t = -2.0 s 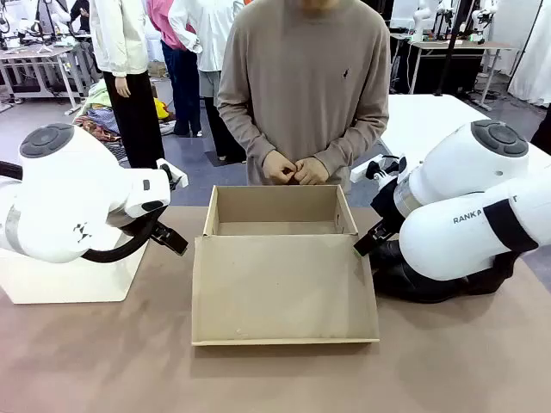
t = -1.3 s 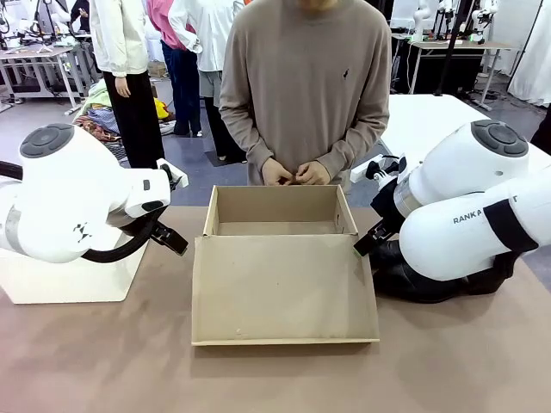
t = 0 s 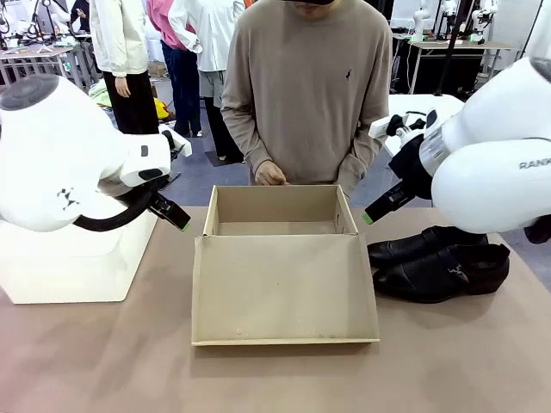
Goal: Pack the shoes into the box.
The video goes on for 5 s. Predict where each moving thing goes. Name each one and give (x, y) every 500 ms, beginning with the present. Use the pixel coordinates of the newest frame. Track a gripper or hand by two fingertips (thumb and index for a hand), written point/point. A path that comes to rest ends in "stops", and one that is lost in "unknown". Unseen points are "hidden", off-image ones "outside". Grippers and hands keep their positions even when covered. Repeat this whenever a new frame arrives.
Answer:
white tissue paper: hidden hidden hidden hidden hidden hidden hidden hidden (135, 162) (179, 127) (255, 164)
hand on the left: (287, 182)/(279, 187) outside outside outside outside (201, 203)/(191, 210) (147, 175)/(125, 186) (118, 151)/(102, 163) (138, 125)/(132, 137) (224, 96)/(227, 106) (249, 143)/(243, 155)
hand on the right: outside (351, 202)/(356, 213) (349, 199)/(352, 210) (347, 198)/(350, 209) (345, 196)/(348, 208) (346, 198)/(350, 209) (347, 197)/(350, 209) (344, 196)/(349, 208) (322, 171)/(323, 186) (272, 114)/(260, 134) (324, 165)/(309, 176)
robot's left gripper: (185, 228)/(156, 209) (176, 215)/(147, 192) (171, 190)/(144, 166) (174, 169)/(157, 144) (174, 156)/(159, 132) stops
robot's right gripper: (395, 204)/(365, 220) (404, 192)/(373, 209) (405, 173)/(376, 192) (403, 150)/(381, 169) (402, 137)/(385, 156) (401, 138)/(384, 157) (401, 138)/(384, 157) (411, 133)/(394, 152) (429, 123)/(419, 146) (443, 126)/(443, 151) (444, 126)/(444, 151)

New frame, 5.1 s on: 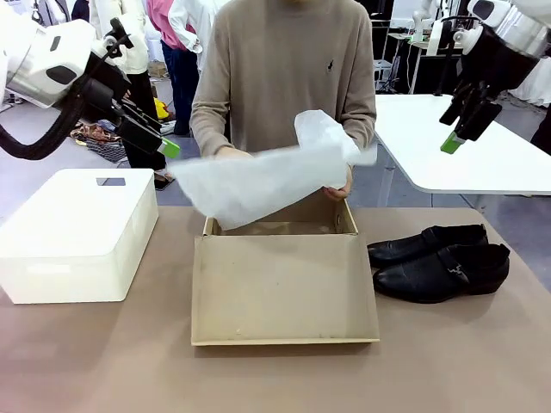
white tissue paper: (272, 175) (301, 189) (284, 220) (279, 234) (280, 242) (282, 250) (283, 257) (283, 262) stops
hand on the left: (251, 157)/(243, 169) (279, 181)/(269, 199) (245, 143)/(239, 155) (238, 168)/(238, 184) (247, 196)/(245, 212) (256, 224)/(252, 240) (265, 239)/(258, 259) (275, 236)/(268, 259) (277, 245)/(270, 264) (285, 254)/(267, 291) (269, 227)/(259, 252)
hand on the right: (339, 181)/(325, 189) (341, 174)/(330, 184) (329, 198)/(337, 206) (299, 130)/(301, 156) (310, 149)/(316, 168) (321, 168)/(331, 180) (333, 179)/(345, 188) (310, 182)/(317, 199) (272, 195)/(271, 220) (266, 225)/(268, 242) (282, 216)/(286, 228)
robot's right gripper: (444, 126)/(444, 151) (445, 126)/(445, 151) (459, 135)/(468, 162) (461, 155)/(472, 181) (460, 162)/(471, 187) (460, 162)/(471, 187) (458, 169)/(469, 194) (452, 190)/(464, 214) (445, 203)/(456, 226) stops

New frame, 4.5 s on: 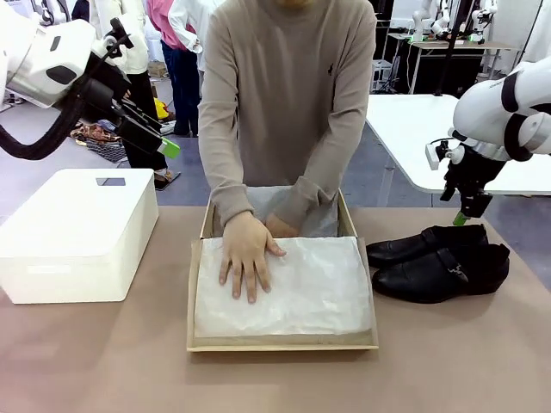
black leather shoe: (431, 246) (431, 246) (431, 246) (431, 246) (431, 246) (431, 245) (436, 232) (442, 215) (447, 199) (432, 182) (412, 166)
hand on the left: (285, 254)/(267, 291) (269, 227)/(259, 252) (252, 200)/(251, 214) (246, 193)/(245, 204) (242, 190)/(239, 200) (238, 188)/(233, 197) outside outside outside outside outside
hand on the right: (266, 225)/(268, 242) (282, 216)/(286, 228) (297, 206)/(305, 214) (313, 203)/(320, 211) (329, 203)/(335, 211) (345, 202)/(350, 211) outside outside outside outside outside
robot's right gripper: (444, 203)/(455, 225) (442, 206)/(453, 228) (439, 212)/(451, 234) (438, 219)/(451, 240) (437, 225)/(450, 246) (440, 237)/(447, 247) (443, 242)/(444, 243) (450, 231)/(450, 232) (464, 196)/(465, 197) (458, 170)/(458, 171) (432, 159)/(432, 160)

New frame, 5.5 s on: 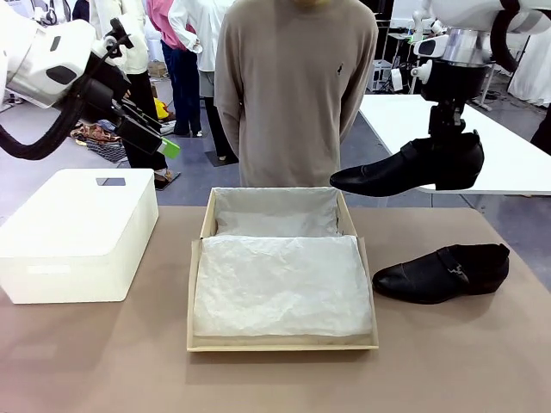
black leather shoe: (413, 167) (403, 169) (352, 173) (315, 180) (300, 188) (290, 201) (287, 211) (286, 218) (287, 226) (289, 233) (289, 233)
robot's right gripper: (432, 161)/(432, 162) (421, 163)/(421, 163) (370, 168)/(370, 169) (336, 174)/(336, 175) (321, 184)/(321, 184) (312, 195)/(312, 196) (307, 206)/(307, 207) (305, 215)/(305, 215) (305, 219)/(304, 221) (305, 206)/(303, 214) (307, 193)/(305, 207)

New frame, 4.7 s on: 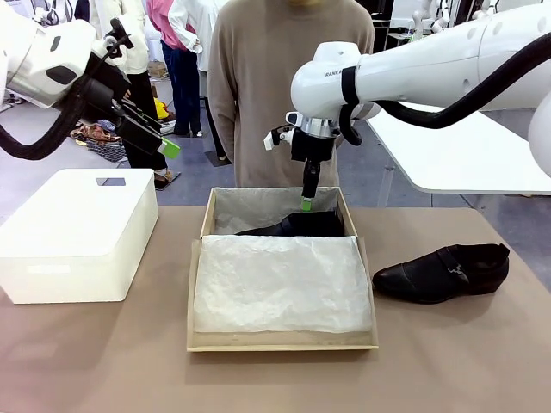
black leather shoe: (289, 233) (289, 233) (289, 233) (289, 233) (289, 233) (289, 232) (289, 229) (288, 225) (278, 208) (277, 213) (277, 217)
hand on the left: outside outside outside outside (236, 187)/(231, 196) (237, 185)/(231, 194) (253, 163)/(251, 172) (269, 142)/(270, 150) (271, 191)/(280, 215) (256, 190)/(256, 210) (240, 189)/(232, 204)
hand on the right: outside outside outside outside outside (317, 178)/(325, 188) (311, 195)/(314, 210) (304, 213)/(302, 232) (290, 193)/(291, 219) (291, 196)/(290, 222) (291, 198)/(289, 226)
robot's right gripper: (306, 199)/(304, 210) (308, 192)/(306, 206) (308, 193)/(306, 207) (321, 179)/(321, 193) (371, 163)/(374, 183) (407, 174)/(410, 195) (410, 181)/(414, 202) (410, 181)/(414, 201) (413, 182)/(417, 202) (445, 194)/(452, 215) (459, 207)/(468, 229)

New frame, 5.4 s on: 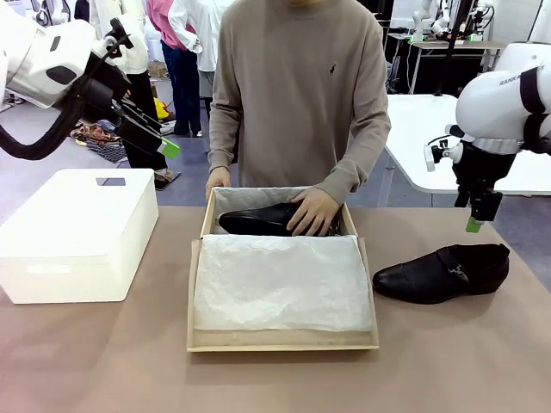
black leather shoe: (443, 274) (443, 274) (443, 274) (443, 274) (443, 274) (443, 274) (443, 272) (443, 268) (443, 264) (445, 255) (448, 246)
hand on the left: (228, 188)/(214, 200) (229, 159)/(224, 176) (220, 189)/(234, 212) (254, 212)/(248, 231) (259, 219)/(245, 237) (249, 168)/(243, 182) outside outside outside outside outside
hand on the right: (292, 200)/(288, 228) (310, 190)/(318, 200) (331, 188)/(343, 191) (298, 210)/(308, 225) (287, 221)/(303, 238) (304, 164)/(313, 178) outside outside outside outside outside
robot's right gripper: (460, 209)/(469, 232) (460, 210)/(469, 232) (465, 216)/(475, 238) (467, 226)/(477, 248) (463, 231)/(474, 253) (457, 233)/(468, 255) (454, 238)/(465, 261) (453, 245)/(462, 264) (456, 256)/(460, 263) (461, 260)/(462, 261) (468, 245)/(468, 246)

